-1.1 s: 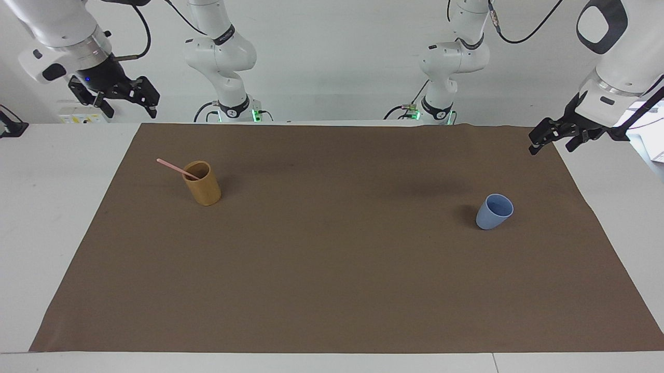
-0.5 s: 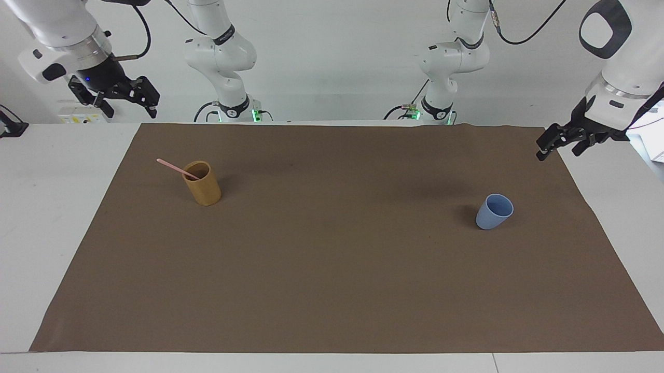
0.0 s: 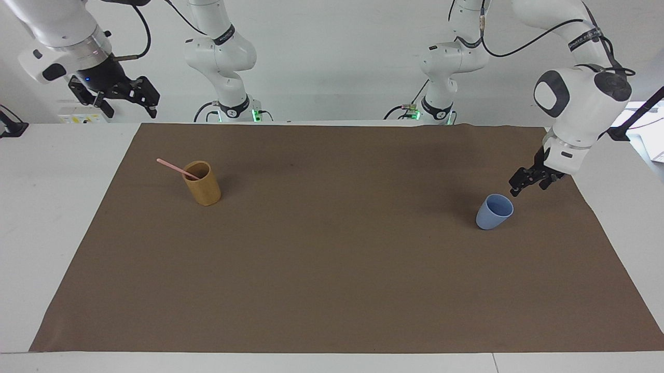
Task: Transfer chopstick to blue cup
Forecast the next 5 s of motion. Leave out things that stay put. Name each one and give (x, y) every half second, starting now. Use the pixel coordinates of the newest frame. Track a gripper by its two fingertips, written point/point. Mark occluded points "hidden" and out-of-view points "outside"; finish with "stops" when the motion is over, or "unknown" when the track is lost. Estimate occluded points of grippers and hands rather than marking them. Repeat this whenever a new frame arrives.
blue cup: (494, 211) (494, 211) (475, 212) (418, 209) (381, 198) stops
robot's left gripper: (517, 193)/(544, 186) (502, 207)/(519, 201) (500, 210)/(502, 209) (425, 206)/(426, 206) (385, 196)/(391, 195) (412, 194)/(440, 186) (532, 164)/(563, 157) (554, 151)/(588, 145) (541, 157)/(576, 152) stops
robot's right gripper: (113, 115)/(154, 115) (113, 115)/(154, 115) (114, 115)/(154, 116) (114, 116)/(154, 116) (121, 135)/(157, 130) (122, 164)/(148, 147) (149, 174)/(167, 155) (160, 176)/(176, 160) (164, 175)/(177, 160) (171, 169)/(176, 165) (172, 167)/(174, 166)

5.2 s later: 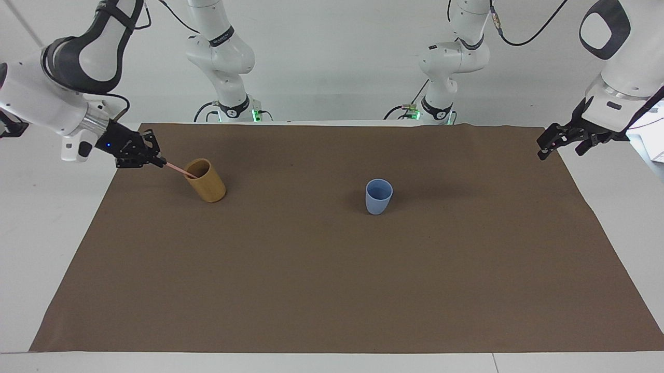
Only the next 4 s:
pink chopstick: (183, 172) (184, 145) (266, 140) (342, 157) (373, 171) (365, 177) stops
robot's right gripper: (165, 166)/(168, 164) (162, 129)/(165, 127) (248, 116)/(252, 115) (354, 139)/(358, 138) (366, 156)/(369, 155) (362, 156)/(370, 155) (305, 161)/(341, 159) (155, 131)/(195, 130) (114, 109)/(156, 107)

